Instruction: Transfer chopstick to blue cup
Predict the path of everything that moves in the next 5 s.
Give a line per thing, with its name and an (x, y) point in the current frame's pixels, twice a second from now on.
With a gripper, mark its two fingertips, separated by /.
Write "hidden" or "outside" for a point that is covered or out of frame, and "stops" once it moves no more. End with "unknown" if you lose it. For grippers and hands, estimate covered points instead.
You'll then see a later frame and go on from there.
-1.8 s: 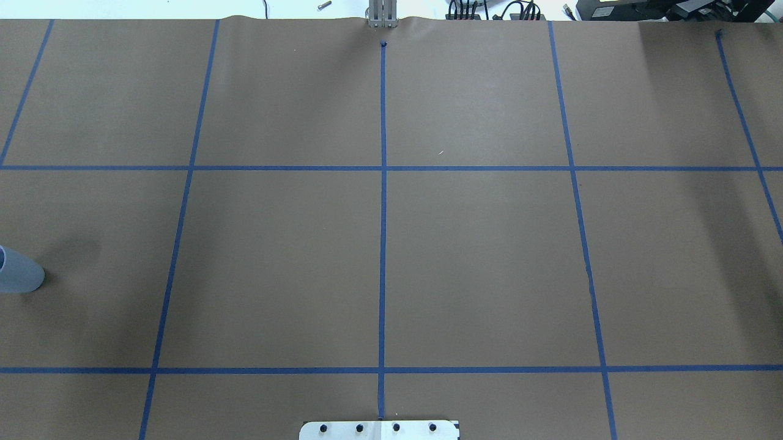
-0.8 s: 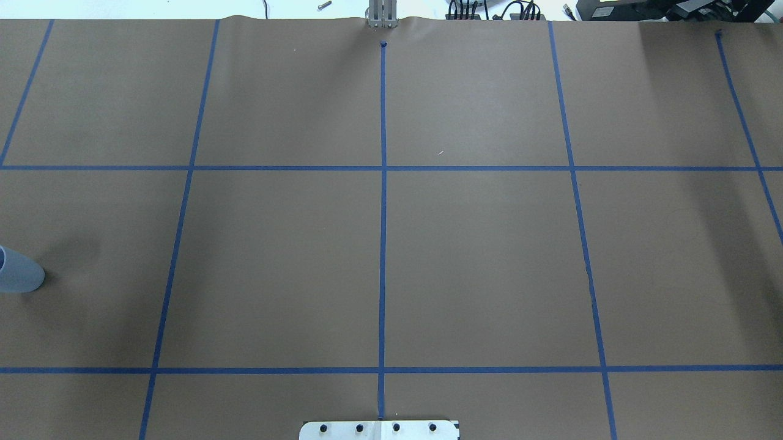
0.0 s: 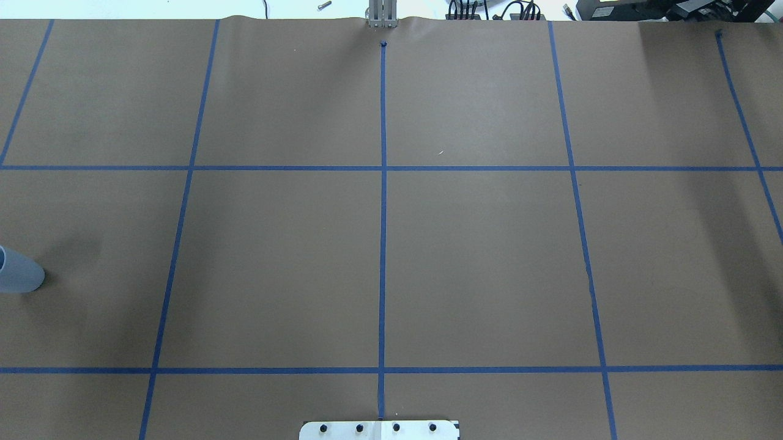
blue cup: (16, 270) (16, 270) (16, 270) (16, 270) (16, 270) (16, 270) (16, 270) (18, 267) (78, 236) (167, 191) (257, 146)
robot's left gripper: outside outside outside outside outside outside outside outside outside (77, 188)/(80, 188) (240, 141)/(242, 141)

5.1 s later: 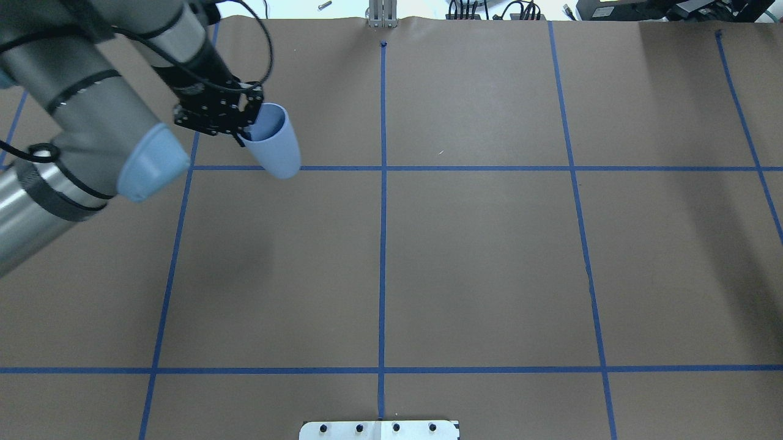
blue cup: (272, 139) (314, 162) (357, 185) (380, 198) stops
robot's left gripper: (262, 147)/(264, 146) (346, 184)/(349, 183) (359, 196)/(361, 196) (354, 199)/(376, 192) (325, 167)/(374, 154) (311, 158)/(362, 145) (306, 160)/(358, 148) (298, 164)/(349, 152) (298, 164)/(349, 152) (296, 160)/(348, 149) (293, 156)/(345, 145)

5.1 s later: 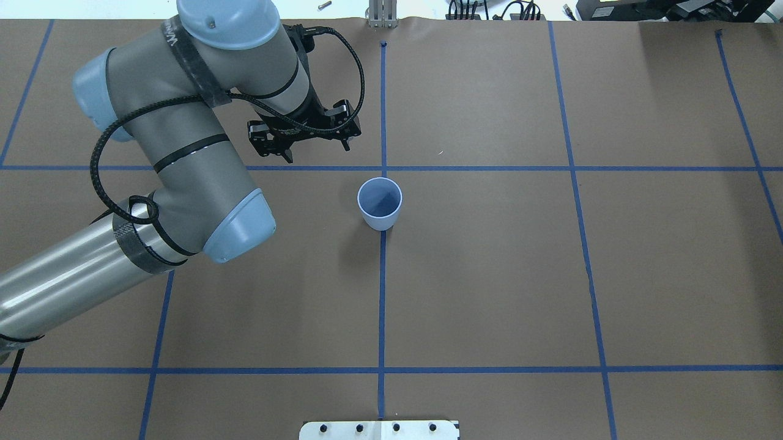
robot's left gripper: (293, 156)/(345, 146) (292, 157)/(344, 146) (288, 158)/(341, 147) (282, 159)/(335, 150) (281, 160)/(333, 151) (282, 160)/(335, 151) (283, 159)/(336, 150) (283, 159)/(336, 150) (282, 159)/(336, 150) (268, 149)/(321, 141) (180, 100)/(233, 97)

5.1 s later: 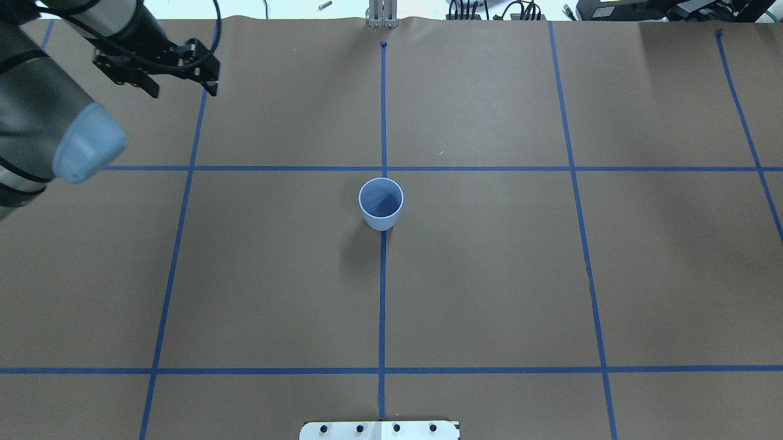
pink chopstick: hidden hidden hidden (394, 171) (391, 188) (387, 207) (385, 214) (374, 214) stops
robot's left gripper: (159, 93)/(213, 92) (27, 61)/(81, 70) outside outside outside outside outside outside outside outside outside
robot's right gripper: outside (664, 29)/(670, 33) (504, 96)/(509, 100) (390, 173)/(396, 177) (354, 214)/(360, 217) (368, 226)/(374, 229) (375, 228)/(380, 231) (365, 222)/(385, 232) (361, 179)/(410, 207) (484, 104)/(533, 126) (684, 112)/(732, 110)

